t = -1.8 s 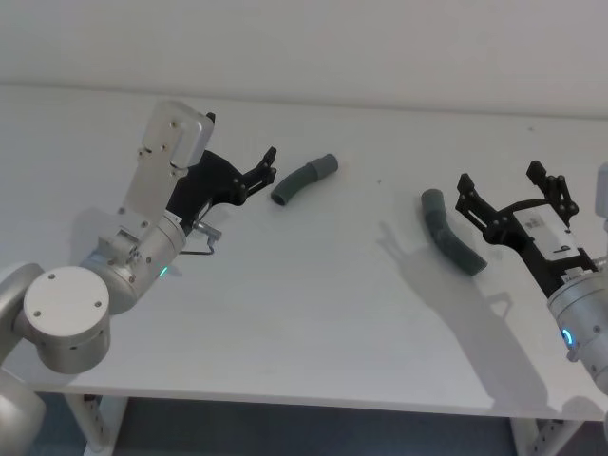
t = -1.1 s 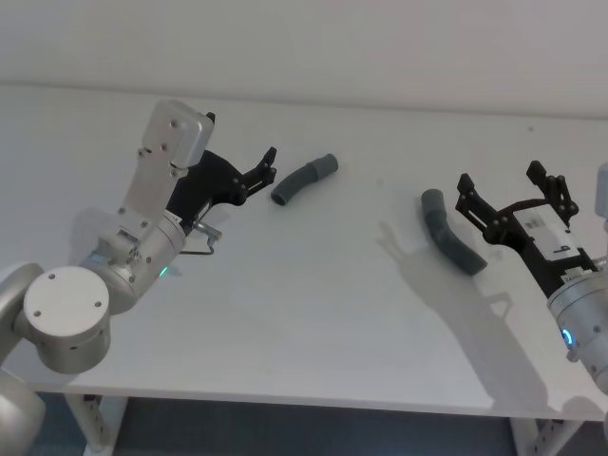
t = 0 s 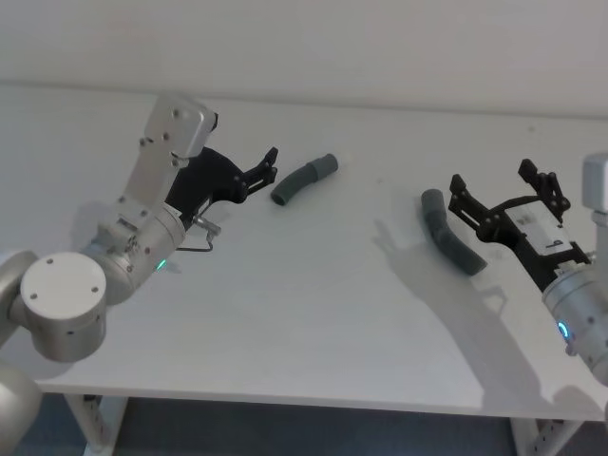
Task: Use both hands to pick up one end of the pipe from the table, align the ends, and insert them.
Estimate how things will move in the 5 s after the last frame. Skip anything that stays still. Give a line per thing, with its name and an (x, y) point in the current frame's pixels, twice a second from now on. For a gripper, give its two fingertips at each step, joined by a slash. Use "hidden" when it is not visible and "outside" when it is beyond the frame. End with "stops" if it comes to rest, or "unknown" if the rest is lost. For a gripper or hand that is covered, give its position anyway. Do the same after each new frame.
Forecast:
robot's left gripper: (217, 117)/(274, 153) (220, 131)/(272, 166) (231, 151)/(276, 187) (250, 145)/(289, 182) (269, 139)/(305, 175) (293, 139)/(326, 175) (302, 143)/(332, 179) (303, 150)/(333, 186) (308, 157)/(337, 192) (307, 161)/(337, 196) (310, 167)/(331, 192)
robot's right gripper: (456, 178)/(522, 163) (432, 176)/(494, 153) (422, 183)/(479, 161) (417, 193)/(472, 173) (423, 200)/(477, 182) (426, 214)/(479, 194) (422, 227)/(474, 205) (417, 232)/(468, 210) (412, 237)/(462, 215) (409, 242)/(459, 220) (414, 239)/(450, 224)

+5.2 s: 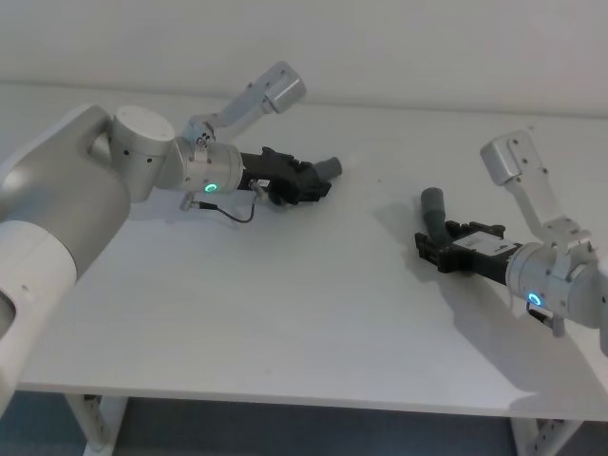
gray hose with white connector: (310, 177) (311, 179) (312, 179) (318, 164) (321, 157) (324, 151) (327, 144) (338, 153) (339, 170) (340, 177) (340, 180)
gray corrugated hose with socket: (445, 235) (438, 235) (439, 231) (444, 210) (446, 204) (446, 201) (446, 199) (450, 202) (460, 199) (467, 212) (474, 231)
robot's left gripper: (312, 171)/(328, 189) (314, 174)/(324, 186) (316, 172)/(325, 185) (322, 155)/(329, 172) (321, 143)/(322, 163) (318, 138)/(315, 160) (332, 131)/(329, 153) (345, 140)/(341, 162) (344, 162)/(338, 184) (345, 167)/(338, 190) (345, 170)/(338, 192)
robot's right gripper: (419, 237)/(446, 226) (426, 235)/(440, 229) (427, 232)/(441, 225) (435, 213)/(448, 205) (446, 197)/(459, 185) (454, 188)/(466, 173) (441, 210)/(451, 195) (445, 219)/(453, 203) (459, 208)/(466, 191) (476, 234)/(479, 216) (475, 243)/(477, 224)

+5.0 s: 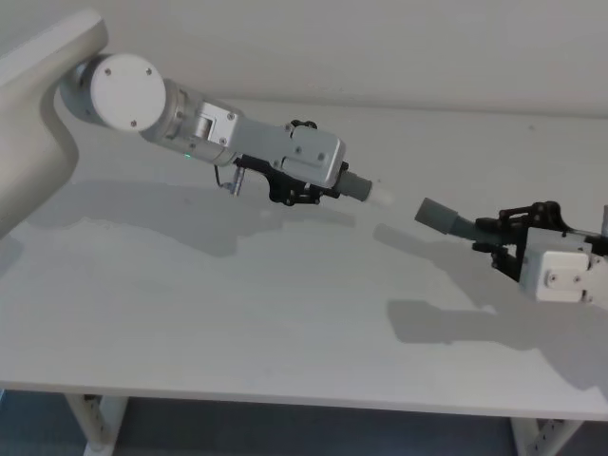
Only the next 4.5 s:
gray corrugated hose with socket: (474, 231) (461, 229) (455, 228) (459, 226) (461, 226) (459, 225) (454, 223) (448, 221) (443, 220) (441, 219)
robot's left gripper: (345, 170)/(338, 192) (353, 172)/(345, 194) (357, 177)/(349, 200) (354, 176)/(346, 198) (347, 173)/(340, 196) (347, 169)/(339, 191) stops
robot's right gripper: (475, 243)/(477, 224) (454, 242)/(457, 223) (455, 240)/(458, 221) (460, 237)/(463, 219) (462, 237)/(465, 219) (460, 236)/(463, 218) (454, 235)/(457, 217) (447, 233)/(450, 215) (440, 231)/(443, 213) (438, 231)/(441, 213)

